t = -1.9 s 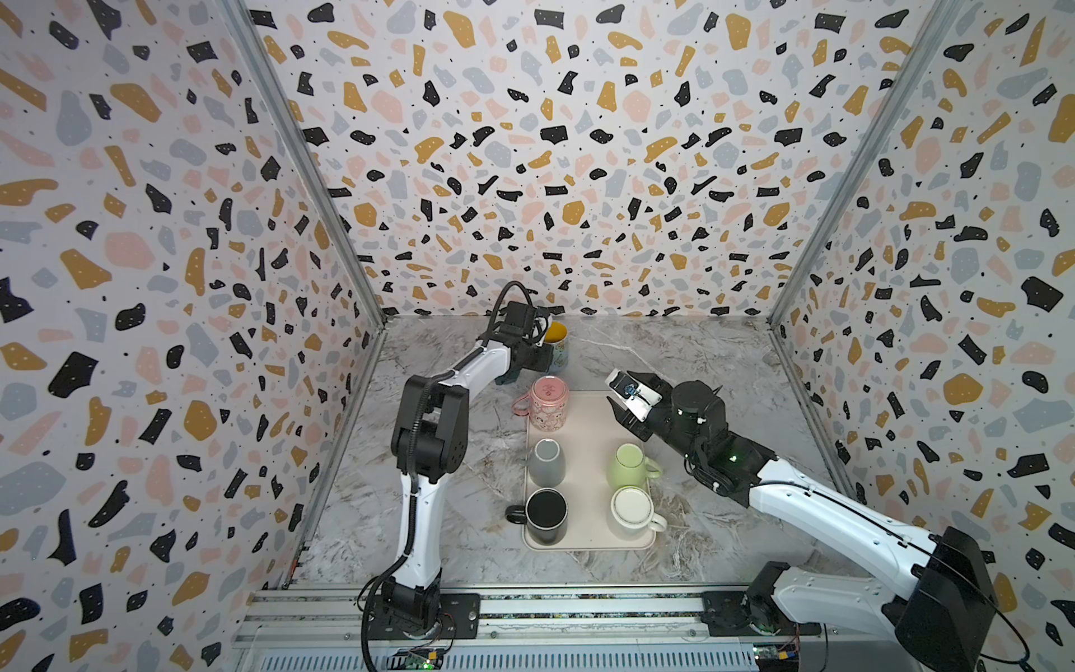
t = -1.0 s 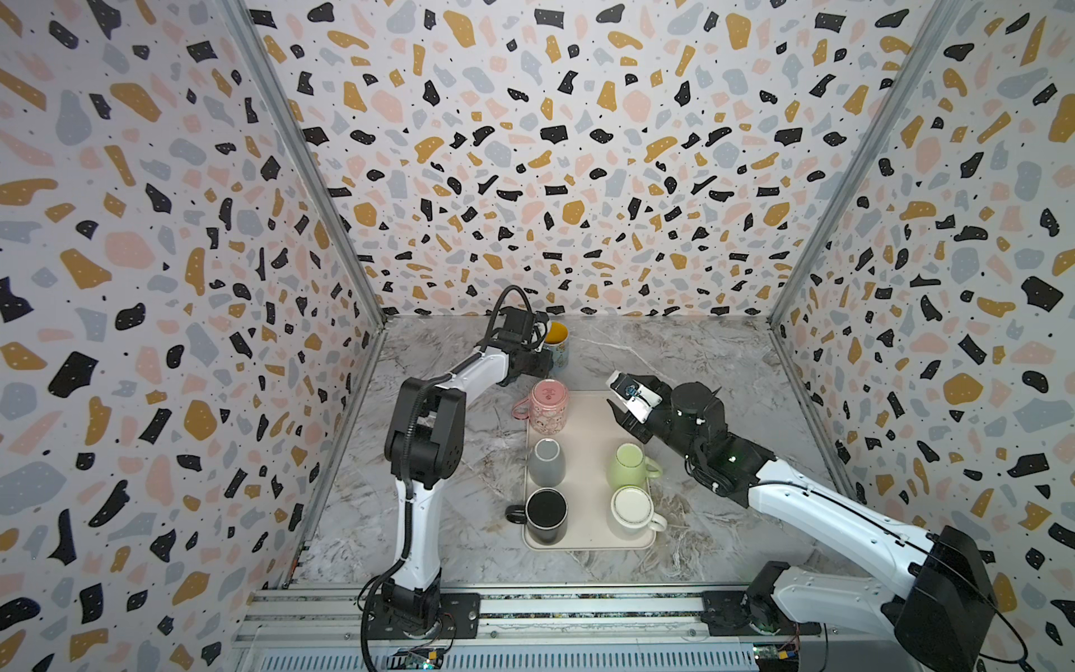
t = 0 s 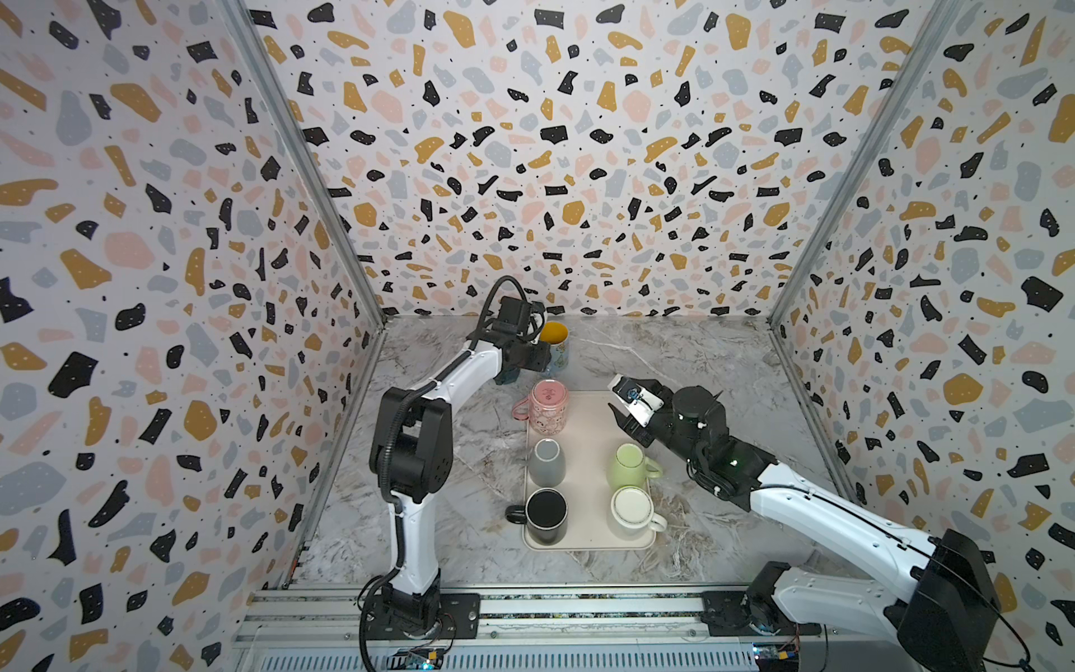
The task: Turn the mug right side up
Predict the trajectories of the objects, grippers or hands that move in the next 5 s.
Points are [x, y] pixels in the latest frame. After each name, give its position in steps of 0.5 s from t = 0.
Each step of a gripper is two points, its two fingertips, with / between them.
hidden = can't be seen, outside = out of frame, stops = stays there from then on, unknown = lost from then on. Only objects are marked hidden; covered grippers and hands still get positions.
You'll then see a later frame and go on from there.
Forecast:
robot's left gripper: [536, 355]/[551, 358] [529, 349]/[547, 351] [502, 391]/[510, 376] [515, 414]/[514, 396] [519, 412]/[513, 393] [523, 411]/[518, 393] [527, 403]/[522, 387] [528, 404]/[524, 391] [530, 394]/[528, 389] [537, 387]/[537, 386] [542, 365]/[541, 364]

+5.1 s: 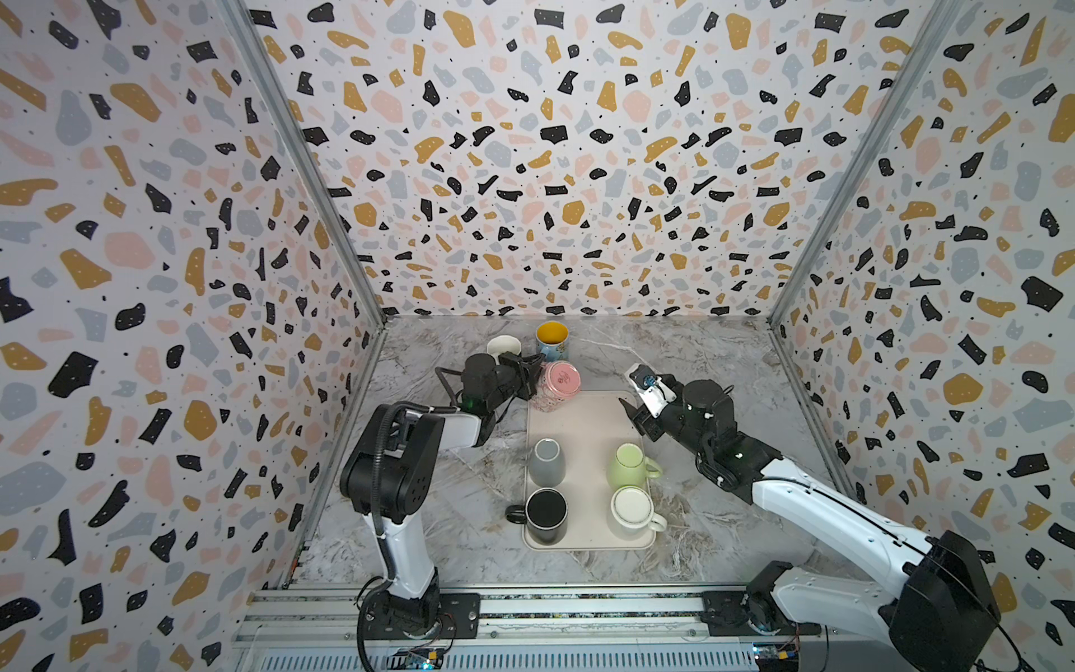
robot's left gripper: [545, 358]/[544, 357] [551, 343]/[552, 342] [575, 339]/[575, 339] [591, 383]/[591, 384] [596, 382]/[597, 383] [597, 386]/[598, 387] [600, 390]/[601, 391] [593, 393]/[594, 394] [593, 392]/[594, 393] [590, 390]/[591, 391] [584, 375]/[592, 382]
robot's right gripper: [622, 399]/[645, 377] [625, 399]/[650, 377] [628, 383]/[649, 368] [619, 361]/[639, 346] [599, 374]/[616, 356] [587, 377]/[600, 359] [580, 376]/[592, 362] [574, 384]/[584, 374] [573, 388]/[578, 384] [572, 387]/[576, 384] [583, 386]/[587, 383]

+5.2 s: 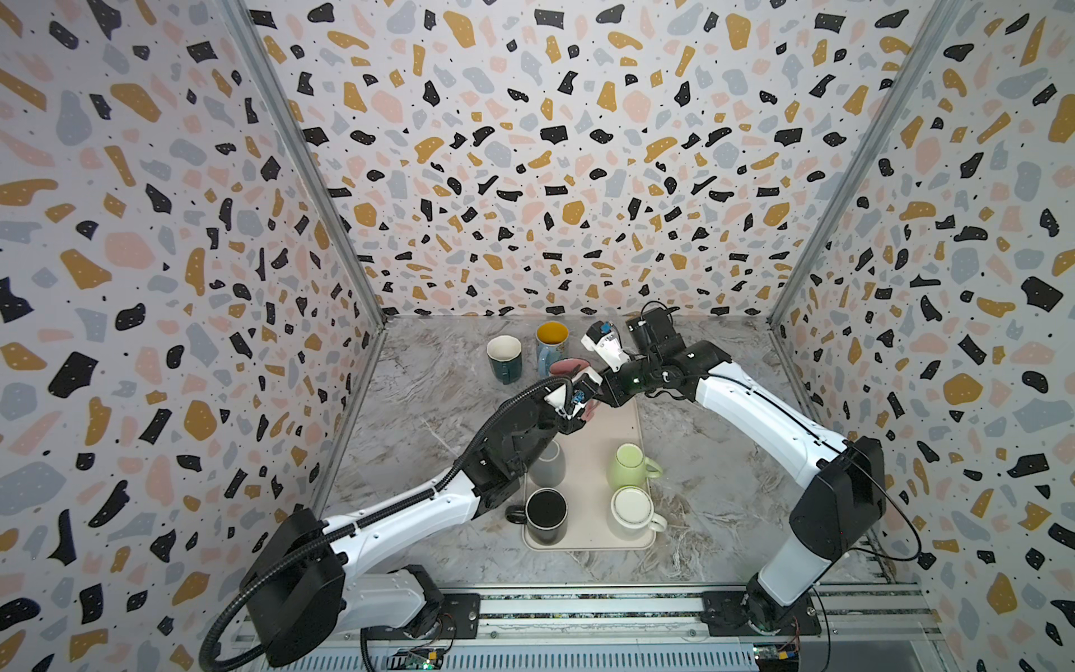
pink patterned mug: [571, 385] [586, 388] [594, 368] [595, 354] stops
robot's left gripper: [581, 365]/[589, 373] [571, 347]/[578, 352] [556, 341]/[565, 346] [557, 342]/[565, 345] [559, 339]/[567, 343] [559, 337]/[567, 341] [559, 337]/[567, 341] [559, 338]/[567, 341] [559, 337]/[567, 340] [550, 336]/[562, 340] [533, 330]/[552, 334]
robot's right gripper: [585, 392]/[589, 389] [595, 392]/[600, 389] [602, 376]/[607, 373] [604, 364]/[610, 361] [602, 367]/[607, 364] [602, 373]/[607, 370] [601, 370]/[606, 367] [601, 370]/[606, 367] [598, 364]/[608, 359] [616, 346]/[639, 337] [652, 386]/[671, 395]

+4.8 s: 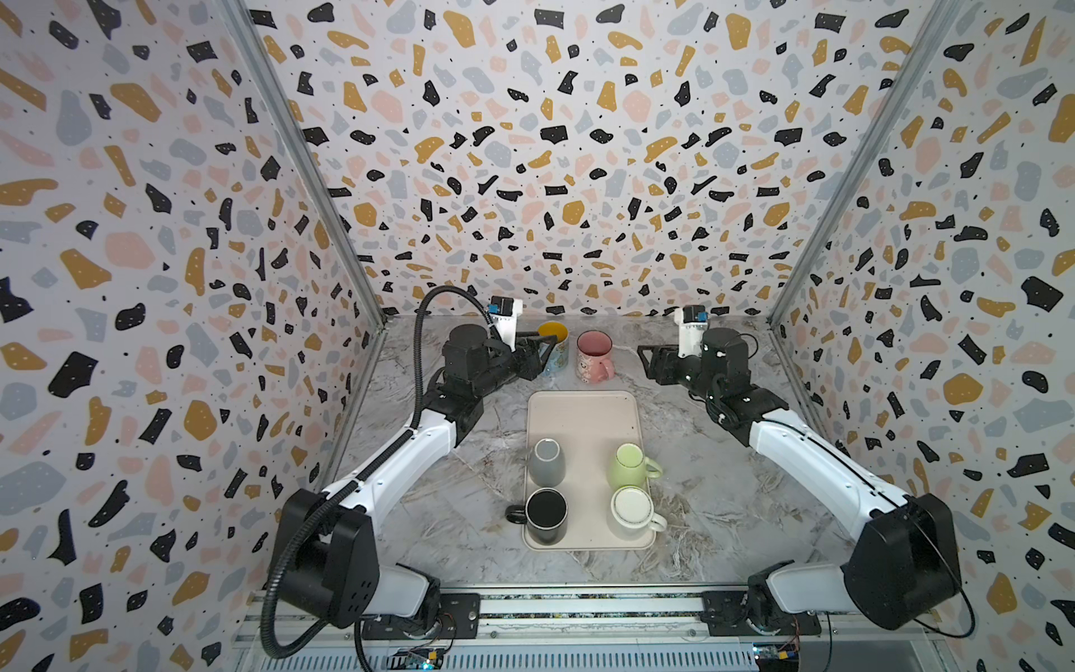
light green mug: [630, 465] [630, 465] [630, 465] [630, 465] [628, 464] [627, 459] [626, 456] [623, 454] [623, 452] [618, 449] [618, 443]
robot's right gripper: [639, 349]/[663, 348] [652, 421]/[667, 439] [655, 441]/[664, 469] [650, 443]/[655, 473] [644, 438]/[650, 464] [645, 430]/[649, 452] [643, 425]/[644, 444] [636, 422]/[637, 438] [631, 419]/[631, 433] [619, 418]/[619, 423] [614, 408]/[614, 410]

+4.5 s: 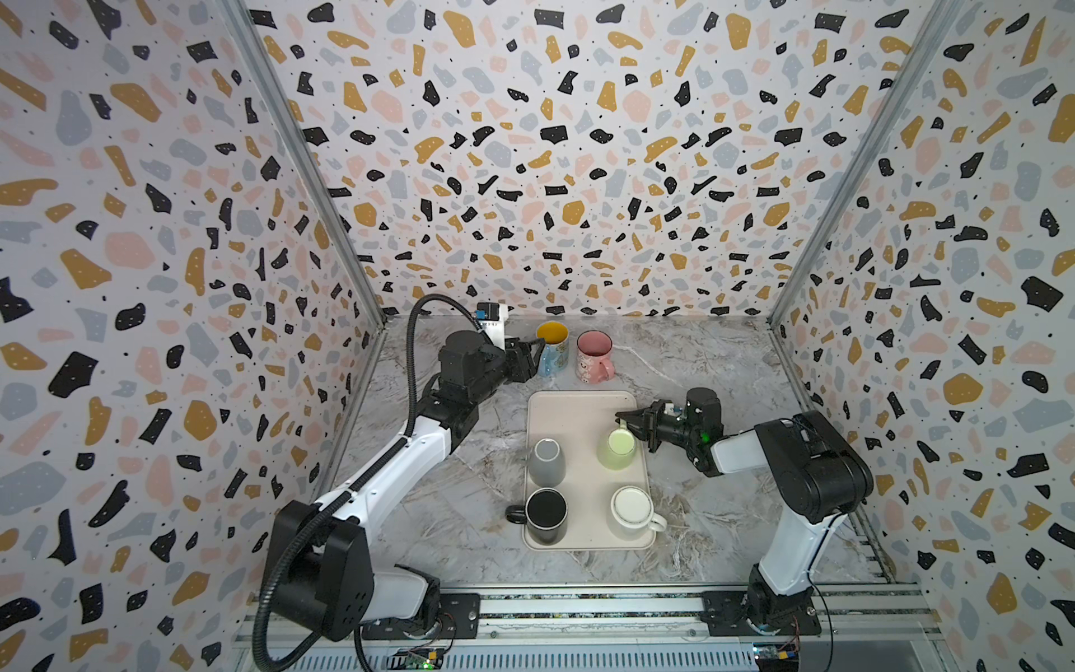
light green mug: [618, 449] [618, 442] [618, 436] [618, 410] [615, 393] [615, 386] [614, 382] [612, 383] [616, 383] [618, 380] [606, 374]
robot's left gripper: [521, 340]/[543, 341] [521, 340]/[543, 341] [521, 340]/[543, 341] [532, 332]/[552, 335] [552, 334]/[569, 343] [570, 358]/[586, 371] [579, 373]/[594, 386] [584, 382]/[597, 393] [596, 390]/[598, 391] [597, 387]/[599, 388] [588, 383]/[590, 385]
robot's right gripper: [618, 416]/[618, 419] [614, 407]/[614, 410] [610, 406]/[610, 408] [599, 387]/[600, 387] [591, 401]/[593, 399] [588, 400]/[590, 397] [583, 405]/[585, 402] [580, 408]/[581, 405] [582, 405]/[583, 403] [584, 402]/[586, 400] [586, 394]/[596, 382]

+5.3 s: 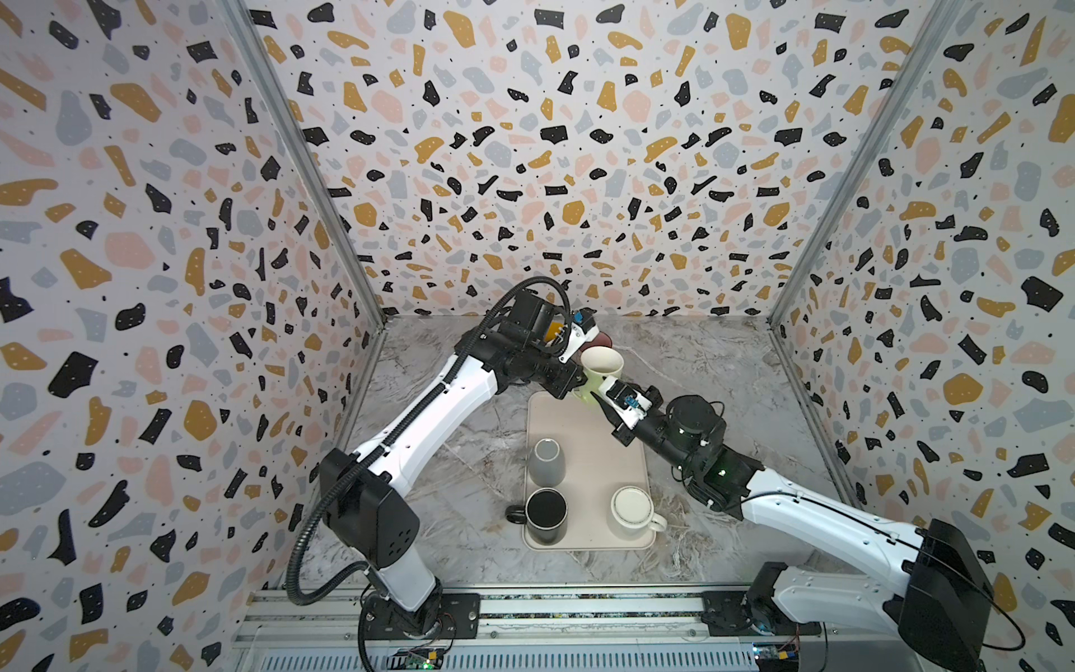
light green mug: [600, 371] [546, 363] [503, 365] [460, 366] [463, 369] stops
robot's left gripper: [583, 376]/[586, 378] [535, 370]/[539, 371] [487, 381]/[490, 381] [460, 382]/[463, 381] [463, 381]/[466, 380] [465, 385]/[468, 385] [468, 383]/[471, 383] [467, 381]/[474, 379] [463, 381]/[476, 378] [455, 376]/[471, 371] [452, 360]/[471, 354]
robot's right gripper: [593, 392]/[603, 380] [609, 388]/[620, 377] [610, 389]/[621, 379] [612, 388]/[623, 378] [615, 386]/[626, 377] [616, 385]/[627, 376] [616, 385]/[627, 376] [615, 386]/[626, 377] stops

